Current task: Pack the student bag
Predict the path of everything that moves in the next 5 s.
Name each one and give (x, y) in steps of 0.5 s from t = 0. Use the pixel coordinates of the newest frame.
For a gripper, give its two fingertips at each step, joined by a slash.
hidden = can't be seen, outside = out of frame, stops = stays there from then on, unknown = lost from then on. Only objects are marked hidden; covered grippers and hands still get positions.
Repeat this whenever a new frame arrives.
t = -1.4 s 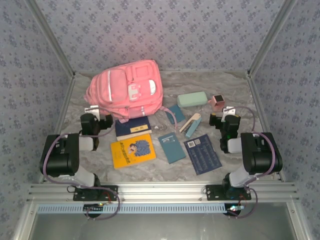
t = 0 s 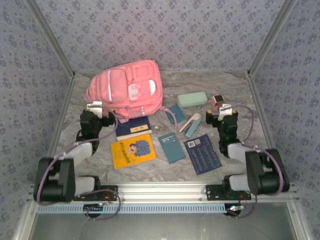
pink backpack: (127, 89) (127, 89) (127, 89) (129, 89) (132, 89) (137, 90) (141, 90) (142, 91) (143, 92) (145, 92) (146, 91)
mint green pencil case: (192, 100) (192, 100) (192, 100) (192, 100) (192, 100) (192, 99) (194, 98) (196, 97) (198, 96) stops
small teal wallet: (175, 114) (175, 114) (175, 114) (175, 114) (175, 114) (176, 114) (178, 115) (179, 115) (181, 116) stops
robot's left gripper: (93, 109)/(111, 110) (109, 90)/(129, 98) (88, 94)/(102, 84) (102, 91)/(109, 84) (108, 89)/(108, 89) (114, 82)/(114, 82) (120, 83)/(120, 83) (124, 84)/(124, 84) (123, 85)/(123, 84) (131, 101)/(134, 100) (130, 118)/(134, 118)
robot's right gripper: (211, 111)/(229, 111) (178, 108)/(197, 101) (193, 104)/(209, 109) (176, 116)/(187, 119) (166, 111)/(174, 114) (159, 104)/(168, 105) (138, 88)/(145, 91) (130, 87)/(133, 90) (130, 89)/(130, 89) (134, 83)/(134, 83) (136, 80)/(136, 80)

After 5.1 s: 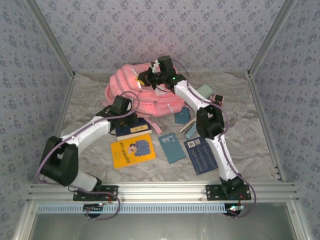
pink backpack: (146, 91) (148, 91) (149, 90) (151, 91) (155, 92) (154, 94) (146, 93) (141, 94) (144, 97) (145, 98) (146, 99)
small teal wallet: (182, 115) (183, 115) (183, 115) (185, 115) (188, 116) stops
robot's left gripper: (131, 118)/(135, 118) (134, 116)/(138, 116) (136, 114)/(139, 114) (136, 115)/(136, 115) (127, 111)/(127, 111) (118, 109)/(118, 109) (113, 106)/(113, 106) (116, 107)/(116, 107) (138, 119)/(138, 119) (148, 121)/(148, 121) (148, 122)/(148, 122)
robot's right gripper: (137, 79)/(137, 79) (139, 78)/(139, 78) (140, 77)/(140, 78) (141, 79)/(141, 79) (145, 82)/(145, 82) (145, 87)/(145, 87) (151, 90)/(161, 92) (162, 109)/(165, 109) (167, 104)/(172, 106) (172, 103)/(178, 108) (157, 108)/(161, 116)

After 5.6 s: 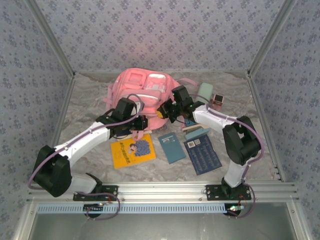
pink backpack: (145, 98) (147, 99) (151, 100) (147, 100) (144, 97) (144, 95) (142, 95) (142, 94) (142, 93) (144, 93) (146, 94)
robot's left gripper: (147, 123)/(147, 123) (137, 124)/(137, 124) (125, 121)/(125, 121) (130, 124)/(130, 124) (142, 126)/(142, 126) (146, 122)/(146, 122) (147, 121)/(147, 121) (147, 122)/(147, 122) (143, 119)/(143, 119) (129, 117)/(129, 117) (120, 116)/(125, 114)
robot's right gripper: (157, 113)/(157, 113) (165, 109)/(165, 109) (172, 103)/(172, 103) (171, 96)/(173, 98) (174, 90)/(182, 95) (163, 102)/(170, 108) (156, 109)/(161, 116) (158, 112)/(158, 112) (164, 108)/(164, 108) (165, 107)/(166, 107) (167, 108)/(167, 108)

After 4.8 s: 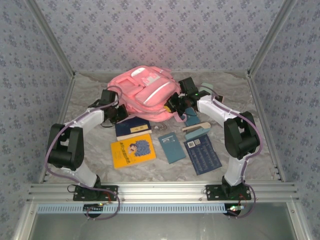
pink backpack: (145, 94) (146, 95) (148, 96) (149, 96) (150, 97) (150, 96) (148, 95) (148, 95) (147, 95) (148, 96) (153, 98)
blue and cream stapler: (197, 130) (197, 130) (197, 130) (197, 130) (197, 130) (197, 130) (197, 130) (197, 130) (198, 129) (194, 122) (183, 107)
robot's left gripper: (126, 116)/(126, 116) (107, 108)/(118, 102) (138, 98)/(150, 99) (149, 98)/(159, 99) (157, 102)/(164, 102) (160, 96)/(160, 96) (151, 81)/(151, 81) (147, 79)/(147, 79) (147, 79)/(147, 79) (147, 76)/(147, 76) (153, 72)/(153, 72)
robot's right gripper: (166, 108)/(166, 108) (166, 106)/(167, 107) (171, 108)/(181, 114) (188, 109)/(197, 115) (199, 114)/(209, 123) (203, 121)/(210, 128) (196, 122)/(204, 133) (194, 126)/(202, 137) (195, 127)/(200, 134) (200, 121)/(204, 128) (191, 104)/(196, 111)

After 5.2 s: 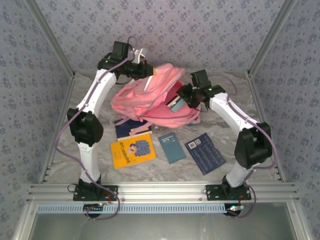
pink backpack: (155, 98) (150, 96) (145, 94) (139, 90) (137, 90) (138, 91) (141, 93) (145, 94) (151, 96) (156, 98) (158, 98)
pink pencil sharpener: hidden hidden hidden hidden (217, 103) (217, 102) (219, 102) (215, 101) (192, 100) (178, 99) hidden
small teal wallet: (191, 116) (191, 116) (191, 116) (191, 116) (191, 116) (191, 117) (192, 117) (194, 119) (197, 122) (199, 124) (199, 124)
robot's left gripper: (155, 73)/(155, 73) (157, 74)/(157, 74) (147, 67)/(147, 67) (133, 65)/(133, 65) (136, 67)/(136, 67) (136, 67)/(136, 67) (140, 68)/(140, 68) (145, 68)/(145, 68) (150, 68)/(150, 68) (153, 68)/(153, 68) (156, 67)/(156, 67)
robot's right gripper: (179, 94)/(185, 101) (157, 91)/(161, 98) (150, 85)/(158, 96) (180, 86)/(195, 94) (210, 89)/(226, 96) (213, 100)/(228, 105) (214, 99)/(223, 102) (220, 93)/(229, 97) (199, 89)/(207, 93) (167, 90)/(172, 97) (154, 82)/(163, 95)

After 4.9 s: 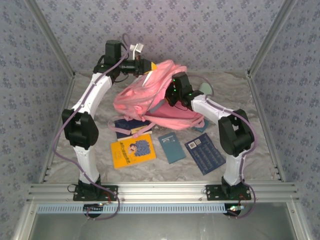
pink backpack: (158, 98) (157, 97) (147, 90) (143, 89) (143, 91) (147, 93) (156, 98) (163, 102) (164, 103) stops
mint green pencil case: (204, 95) (204, 95) (204, 95) (204, 95) (204, 96) (207, 96) (215, 94) (214, 95) (181, 103) (174, 99) hidden
navy book with yellow label: (133, 128) (133, 128) (129, 127) (127, 125) (127, 125) (127, 126) (127, 127) stops
robot's left gripper: (156, 67)/(156, 67) (151, 66)/(151, 66) (135, 62)/(135, 62) (140, 65)/(140, 65) (140, 64)/(140, 64) (148, 66)/(148, 66) (157, 66)/(157, 66) (161, 70)/(161, 70) (165, 72)/(165, 72) (166, 71)/(166, 71) (162, 71)/(162, 71)
robot's right gripper: (157, 86)/(165, 97) (158, 83)/(168, 94) (191, 83)/(205, 91) (197, 93)/(213, 98) (195, 99)/(210, 103) (199, 102)/(210, 106) (210, 97)/(221, 103) (198, 107)/(209, 112) (171, 108)/(179, 112) (160, 95)/(170, 104) (162, 97)/(175, 105)

